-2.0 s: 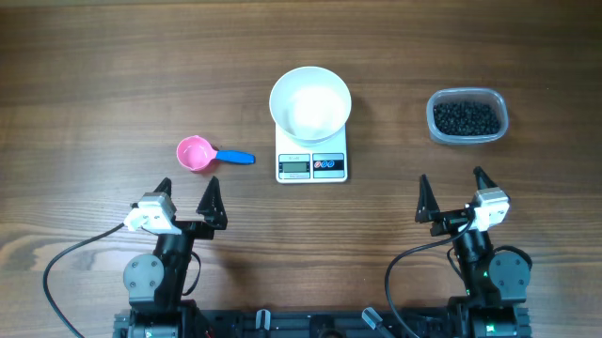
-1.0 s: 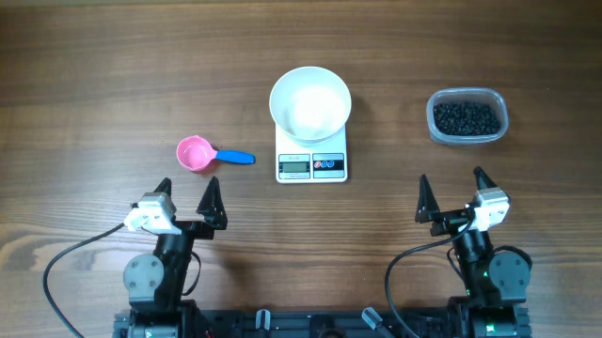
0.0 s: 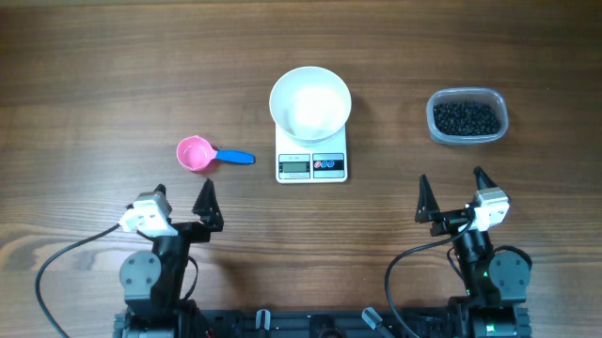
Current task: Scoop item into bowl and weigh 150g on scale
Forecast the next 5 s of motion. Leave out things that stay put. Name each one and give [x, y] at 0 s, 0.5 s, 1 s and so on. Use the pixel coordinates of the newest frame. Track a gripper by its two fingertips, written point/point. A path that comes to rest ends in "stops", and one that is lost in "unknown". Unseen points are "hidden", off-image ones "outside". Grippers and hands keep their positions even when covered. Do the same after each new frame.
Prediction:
robot's left gripper: [164, 186]/[208, 182] [137, 175]/[187, 163] [131, 163]/[179, 137] [168, 171]/[207, 141] [170, 190]/[187, 152] [180, 179]/[191, 150] [192, 181]/[197, 157] [195, 179]/[198, 164] [196, 171]/[196, 171] [184, 173]/[184, 172] [182, 177]/[182, 176]
robot's right gripper: [424, 176]/[474, 168] [424, 176]/[474, 168] [424, 176]/[475, 168] [424, 176]/[475, 168] [424, 176]/[475, 168] [424, 176]/[475, 168] [424, 176]/[475, 168] [424, 176]/[475, 168] [424, 176]/[475, 168] [424, 176]/[475, 168] [417, 178]/[455, 171]

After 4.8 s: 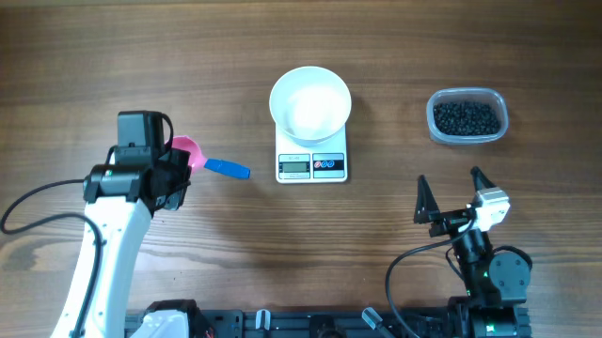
pink scoop with blue handle: [199, 159] [202, 163] [212, 158] [225, 154] [256, 153] [280, 152] [289, 155] [293, 157] stops
robot's left gripper: [182, 175]/[182, 175] [186, 179]/[186, 179] [191, 169]/[191, 169] [213, 173]/[213, 173] [243, 164]/[243, 164] [267, 167]/[267, 166] [272, 167]/[272, 167] [277, 169]/[277, 169] stops
robot's right gripper: [422, 177]/[471, 168] [419, 177]/[442, 173] [393, 170]/[419, 168] [359, 174]/[368, 165] [312, 183]/[325, 168] [309, 170]/[316, 168] [306, 167]/[310, 167] stops

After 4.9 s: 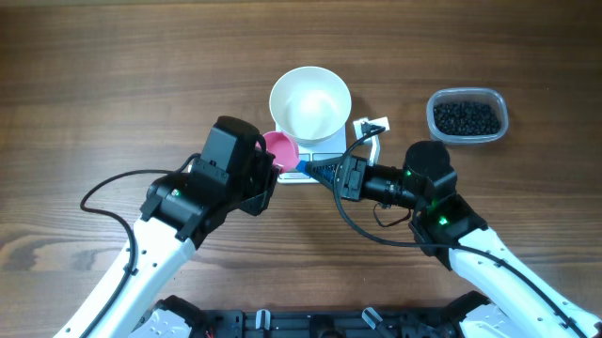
pink scoop with blue handle: [293, 158] [293, 158] [293, 159] [301, 149] [343, 127] [409, 111] [464, 115] [493, 113] [485, 109] [483, 111] [482, 114]
robot's left gripper: [277, 170]/[277, 170] [278, 171]/[278, 171] [277, 171]/[277, 171] [264, 186]/[274, 147] [216, 170]/[226, 123] [198, 165]/[220, 125] [194, 163]/[229, 134] [237, 172]/[283, 160] [275, 175]/[321, 171] [284, 178]/[319, 174] [305, 169]/[305, 169]
robot's right gripper: [307, 167]/[308, 167] [306, 170]/[308, 170] [307, 170]/[307, 170] [306, 169]/[307, 169] [353, 134]/[353, 134] [421, 114]/[422, 114] [486, 122]/[487, 122] [483, 126]/[484, 126] [483, 113]/[484, 113] [482, 119]/[483, 119] [482, 120]/[483, 120]

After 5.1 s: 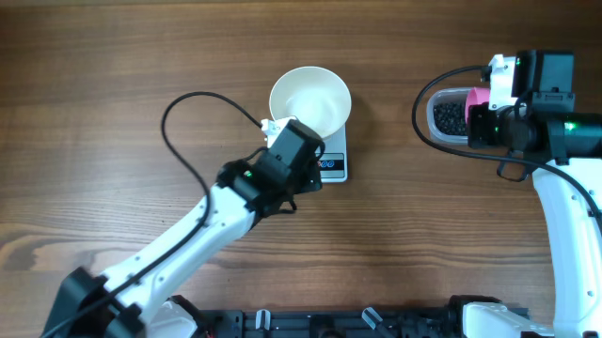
pink scoop with blue handle: [482, 115] [482, 112] [483, 109] [483, 108] [483, 107] [483, 107] [483, 107] [476, 106] [470, 105] stops
robot's left gripper: [306, 169]/[306, 169] [313, 168]/[313, 168] [316, 163]/[316, 163] [318, 162]/[318, 162] [319, 162]/[319, 162] [319, 162]/[319, 162] [319, 166]/[319, 166] [314, 160]/[314, 160] [324, 170]/[324, 170] [327, 173]/[327, 173] [321, 168]/[321, 168]
robot's right gripper: [482, 120]/[483, 120] [483, 116]/[484, 116] [483, 115]/[484, 115] [483, 114]/[484, 114] [483, 113]/[484, 113] [483, 113]/[484, 112] [483, 113]/[484, 113] [475, 109]/[476, 109] [470, 109]/[471, 109] stops

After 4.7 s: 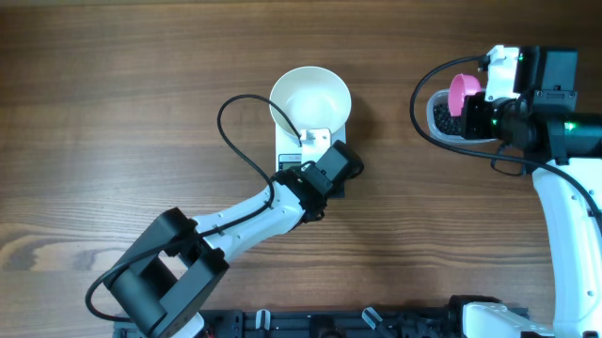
pink scoop with blue handle: [470, 104] [471, 103] [471, 102] [471, 101] [471, 101] [471, 101] [469, 101] [451, 106] [451, 99] [451, 91] [451, 91]
robot's left gripper: [323, 170]/[323, 170] [320, 169]/[321, 169] [317, 161]/[317, 161] [317, 161]/[317, 161] [318, 161]/[318, 161] [316, 169]/[316, 169] [272, 141]/[302, 139] [183, 145]/[236, 132] [135, 110]/[189, 113] [174, 153]/[221, 170] [180, 156]/[226, 183]
robot's right gripper: [470, 108]/[471, 108] [470, 107]/[471, 107] [470, 106]/[471, 106] [470, 106]/[471, 106] [470, 106]/[471, 106] [470, 106]/[471, 106] [468, 106]/[469, 106] [451, 112]/[452, 112] [452, 93]/[453, 93] stops

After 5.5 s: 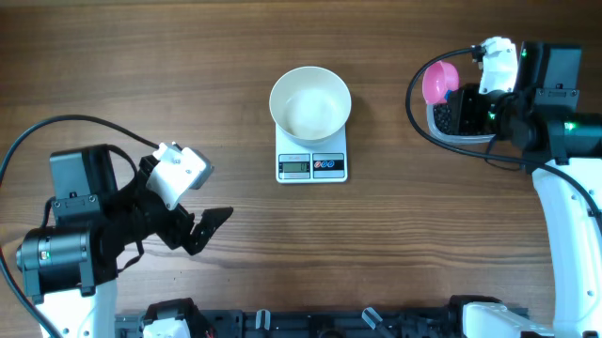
pink scoop with blue handle: [451, 91] [451, 91] [474, 74] [497, 56] [498, 17] [498, 17] [498, 17] [496, 24] [491, 60] [495, 103] hidden
robot's left gripper: [192, 171]/[230, 210] [192, 171]/[230, 211] [192, 171]/[229, 210] [192, 171]/[229, 211] [192, 171]/[229, 210] [189, 170]/[227, 210] [201, 148]/[232, 185] [209, 151]/[236, 193] stops
robot's right gripper: [451, 97]/[452, 97] [451, 98]/[452, 98] [488, 107]/[489, 107] [495, 63]/[496, 63] [497, 23]/[499, 23] [497, 23]/[499, 23] [497, 24]/[498, 24] [497, 24]/[498, 24] [489, 83]/[490, 83] [497, 113]/[498, 113] [491, 113]/[492, 113]

